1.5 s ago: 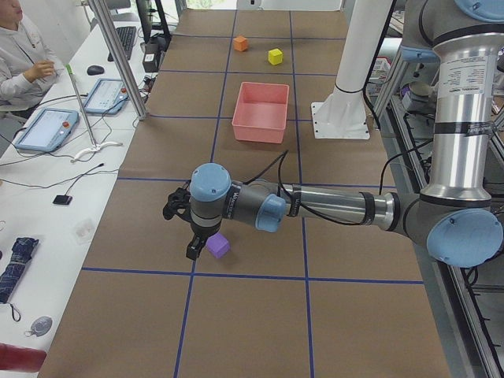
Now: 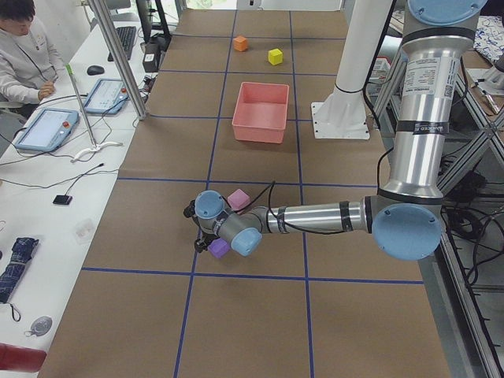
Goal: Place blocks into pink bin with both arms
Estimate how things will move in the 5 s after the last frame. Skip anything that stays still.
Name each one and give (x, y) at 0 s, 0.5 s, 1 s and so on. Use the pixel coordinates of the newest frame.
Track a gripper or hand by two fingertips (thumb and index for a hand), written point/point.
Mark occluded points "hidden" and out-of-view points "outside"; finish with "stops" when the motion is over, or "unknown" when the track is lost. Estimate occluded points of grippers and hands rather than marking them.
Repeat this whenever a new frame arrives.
purple block: (218, 247) (217, 240) (212, 222) (218, 186) (233, 133) (247, 112) (257, 111) stops
hand on the left: (49, 87)/(54, 90) (45, 73)/(50, 78) (30, 47)/(36, 53) (19, 34)/(26, 40) (13, 32)/(19, 38) (7, 61)/(11, 67) (2, 98)/(5, 103) stops
hand on the right: (47, 82)/(45, 87) (45, 68)/(41, 72) (29, 45)/(22, 48) outside outside outside outside outside (2, 6)/(0, 11) outside outside
robot's left gripper: (206, 248)/(225, 233) (211, 253)/(228, 238) (209, 240)/(221, 230) (204, 187)/(212, 175) (229, 132)/(232, 119) (256, 110)/(257, 98) (264, 113)/(266, 96) (265, 115)/(267, 98) (265, 116)/(267, 99) (265, 115)/(267, 98) (259, 125)/(263, 108)
robot's right gripper: (251, 5)/outside (251, 5)/outside (251, 5)/outside (251, 6)/outside (250, 6)/(250, 0) (250, 12)/(249, 6) (247, 24)/(243, 18) (241, 39)/(235, 32) (244, 45)/(238, 39) (243, 47)/(239, 43) (239, 45)/(239, 41)

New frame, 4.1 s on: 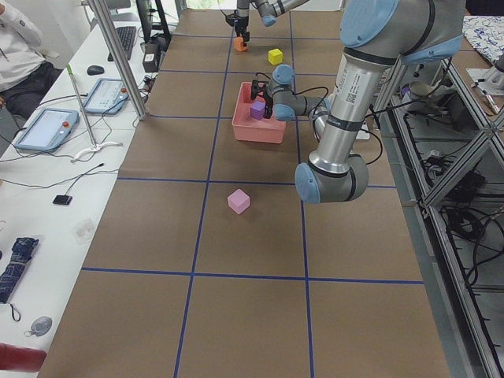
orange block: (240, 43) (240, 43) (240, 42) (248, 53) (259, 74) (270, 96) (275, 118) stops
robot's left gripper: (265, 116)/(267, 99) (265, 115)/(267, 98) (256, 131)/(261, 114) (240, 156)/(249, 139) (224, 177)/(238, 161) (215, 194)/(231, 179) (213, 197)/(228, 181) (213, 198)/(227, 182) (226, 203)/(240, 188) (233, 205)/(247, 191) (234, 208)/(248, 194)
robot's right gripper: (244, 46)/(238, 40) (243, 47)/(239, 43) (240, 44)/(241, 41) (246, 51)/(250, 48) (258, 74)/(264, 69) (267, 95)/(273, 89) (263, 84)/(270, 75) (253, 58)/(257, 50) (253, 46)/(255, 37) (253, 36)/(253, 27) (252, 28)/(250, 19)

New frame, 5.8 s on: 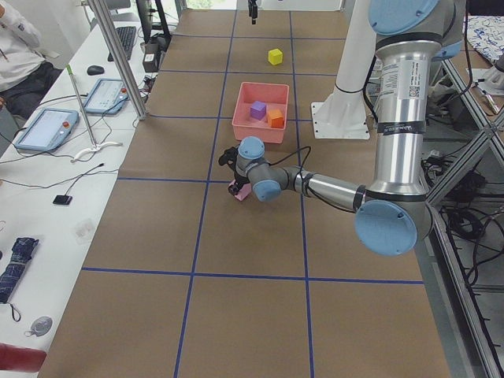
pink block: (240, 190) (247, 157) (256, 131) (261, 119) stops
yellow block: (275, 57) (275, 57) hidden hidden hidden hidden hidden hidden hidden (262, 51) (255, 53)
robot's left gripper: (236, 194)/(245, 185) (240, 147)/(247, 137) (258, 110)/(262, 99) (262, 107)/(265, 90) (262, 107)/(265, 90) (262, 108)/(265, 91) (263, 109)/(265, 92) (263, 109)/(265, 92) (257, 114)/(262, 97) (244, 134)/(254, 120) (222, 169)/(238, 155)
robot's right gripper: (253, 24)/(251, 17) (254, 29)/(251, 23) (253, 30)/(251, 24) (254, 41)/(251, 35) (265, 49)/(262, 42) (274, 52)/(269, 45) (278, 54)/(272, 47) (278, 58)/(273, 51) (274, 55)/(271, 51) (263, 50)/(262, 47) (254, 52)/(257, 49)

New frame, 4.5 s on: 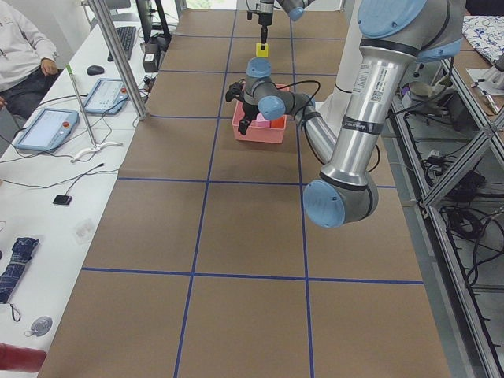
yellow block: (262, 51) (255, 53) (266, 71) (275, 92) (277, 104) stops
robot's left gripper: (243, 135)/(253, 121) (221, 172)/(237, 157) (207, 201)/(226, 184) (208, 206)/(226, 189) (204, 218)/(222, 199) (194, 249)/(211, 226) (206, 270)/(216, 243) (223, 280)/(232, 252) (223, 282)/(232, 254) (230, 283)/(239, 254) (232, 284)/(240, 256)
robot's right gripper: (262, 50)/(262, 47) (254, 52)/(257, 49) (263, 71)/(267, 67) (275, 83)/(280, 76) (266, 69)/(271, 60) (247, 42)/(250, 34) (238, 21)/(239, 13) (238, 5)/outside outside (254, 4)/outside (255, 3)/outside

